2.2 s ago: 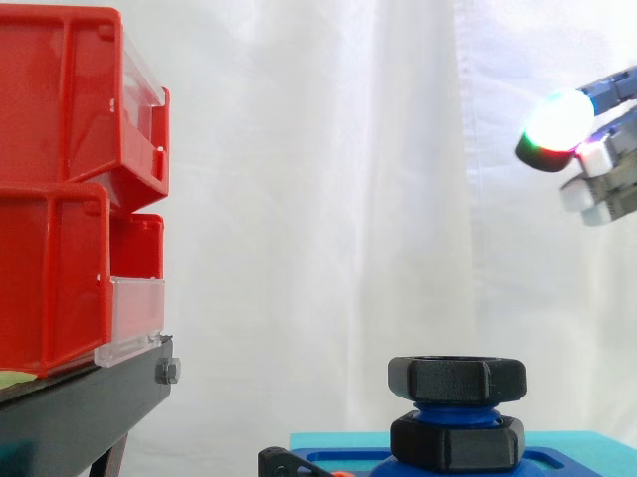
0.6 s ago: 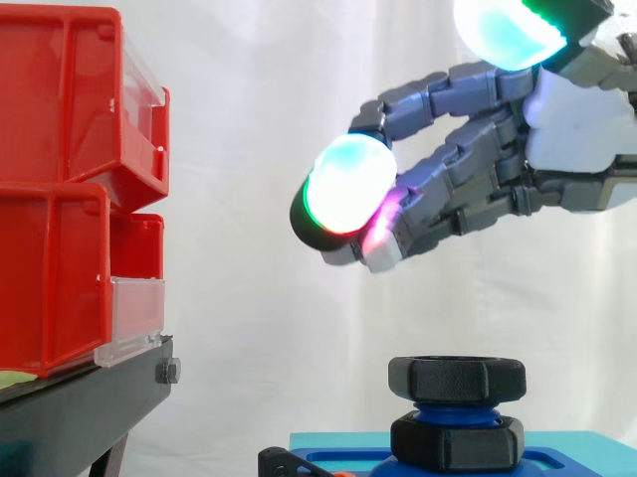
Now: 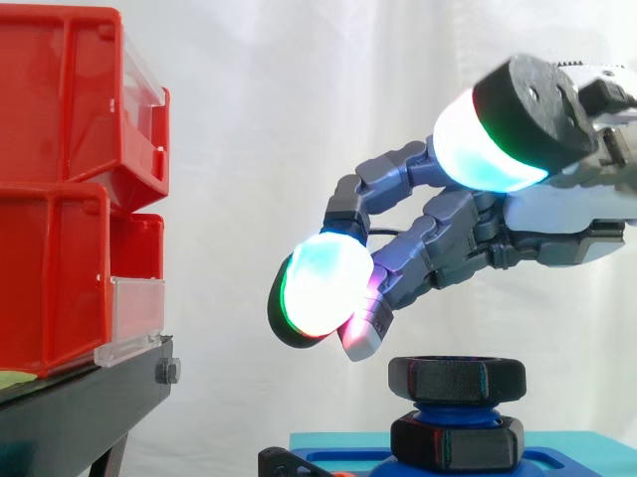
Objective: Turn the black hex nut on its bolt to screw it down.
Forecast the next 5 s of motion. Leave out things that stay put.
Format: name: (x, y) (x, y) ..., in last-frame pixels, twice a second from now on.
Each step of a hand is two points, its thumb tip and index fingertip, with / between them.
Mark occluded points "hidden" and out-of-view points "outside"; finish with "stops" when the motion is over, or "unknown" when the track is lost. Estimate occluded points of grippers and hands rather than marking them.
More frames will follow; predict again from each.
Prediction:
five-fingered robot hand: (476, 151)/(308, 323) (508, 209)/(324, 355) (528, 228)/(340, 368) (549, 248)/(356, 381) (565, 266)/(370, 391) (562, 278)/(375, 386) (572, 263)/(430, 383) (539, 203)/(378, 322) (524, 186)/(347, 314) (535, 234)/(349, 382) (545, 258)/(367, 413)

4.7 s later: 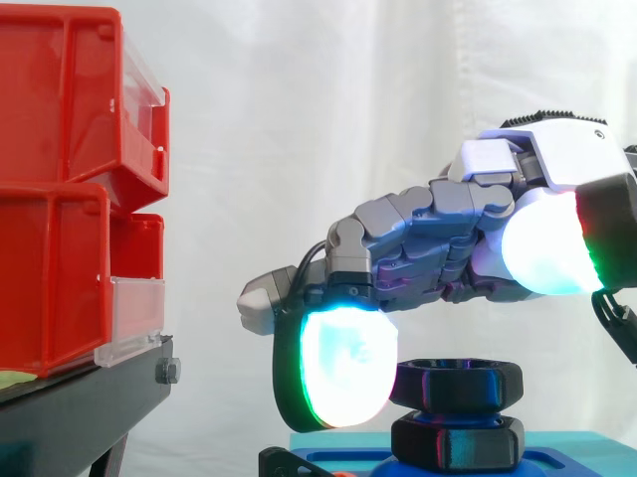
five-fingered robot hand: (539, 253)/(350, 409) (549, 260)/(378, 415) (549, 250)/(371, 383) (564, 250)/(390, 371) (565, 246)/(387, 363) (557, 238)/(371, 358) (549, 231)/(354, 354) (552, 250)/(355, 375) (558, 270)/(367, 391) (573, 291)/(376, 388) (585, 287)/(392, 371)

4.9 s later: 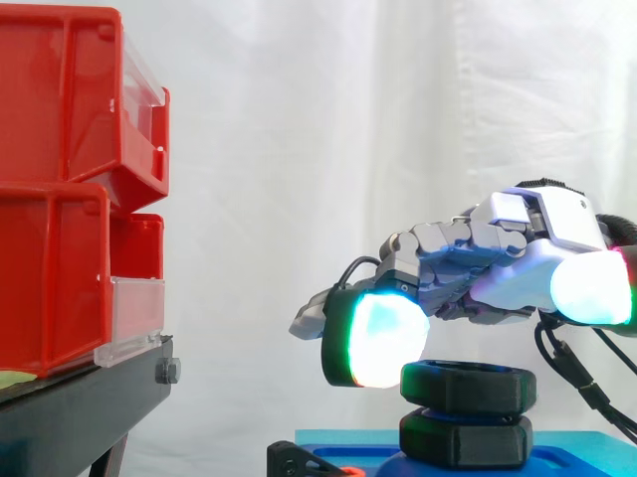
black hex nut: (468, 389) (457, 394) (457, 394) (457, 394) (458, 394) (461, 394) (465, 393) (470, 391) (469, 393) (458, 399) (456, 399)
five-fingered robot hand: (585, 294)/(384, 376) (585, 260)/(423, 351) (589, 225)/(405, 319) (585, 275)/(382, 385) (583, 317)/(365, 435) (588, 322)/(372, 424) (591, 327)/(376, 412) (592, 334)/(374, 399) (597, 336)/(388, 388) (595, 321)/(421, 380) (594, 260)/(419, 324)

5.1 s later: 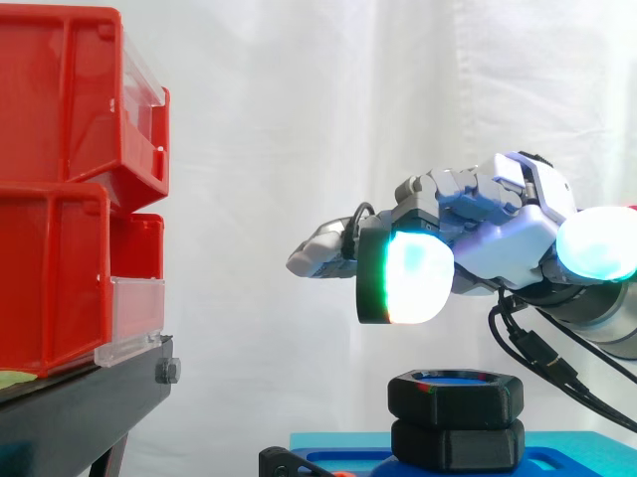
five-fingered robot hand: (594, 246)/(416, 311) (587, 278)/(357, 364) (581, 332)/(367, 391) (574, 386)/(376, 418) (576, 397)/(369, 411) (582, 395)/(375, 401) (588, 397)/(400, 406) (593, 334)/(422, 356) (594, 298)/(410, 316) (538, 309)/(343, 334) (482, 320)/(276, 352)

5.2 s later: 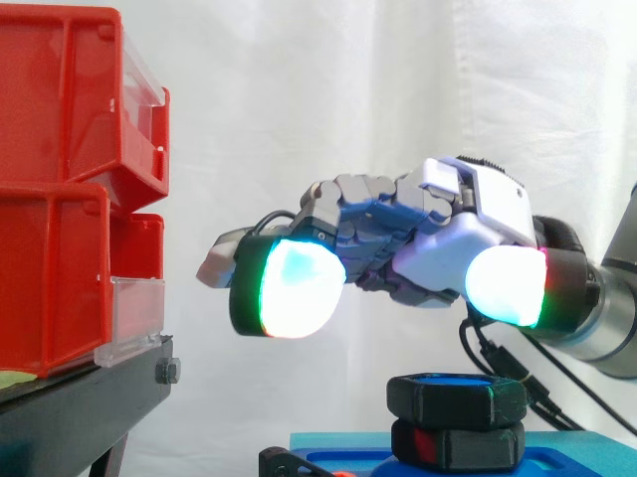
five-fingered robot hand: (499, 292)/(296, 324) (526, 320)/(333, 361) (483, 308)/(295, 350) (497, 312)/(301, 382) (512, 315)/(307, 414) (527, 319)/(312, 441) (545, 323)/(314, 448) (557, 322)/(332, 442) (573, 357)/(355, 437) (581, 362)/(353, 422) (580, 359)/(353, 413)

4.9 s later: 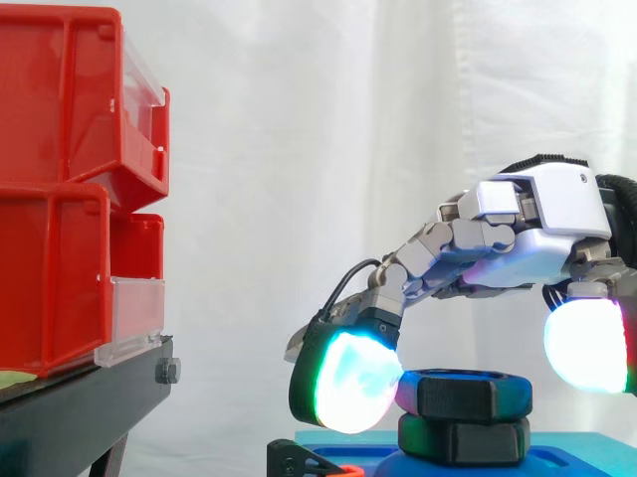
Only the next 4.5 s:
five-fingered robot hand: (579, 362)/(351, 420) (584, 350)/(362, 383) (590, 348)/(370, 365) (597, 352)/(376, 358) (604, 356)/(382, 351) (599, 369)/(380, 362) (567, 385)/(359, 375) (539, 392)/(334, 378) (556, 406)/(342, 393) (563, 443)/(362, 420)

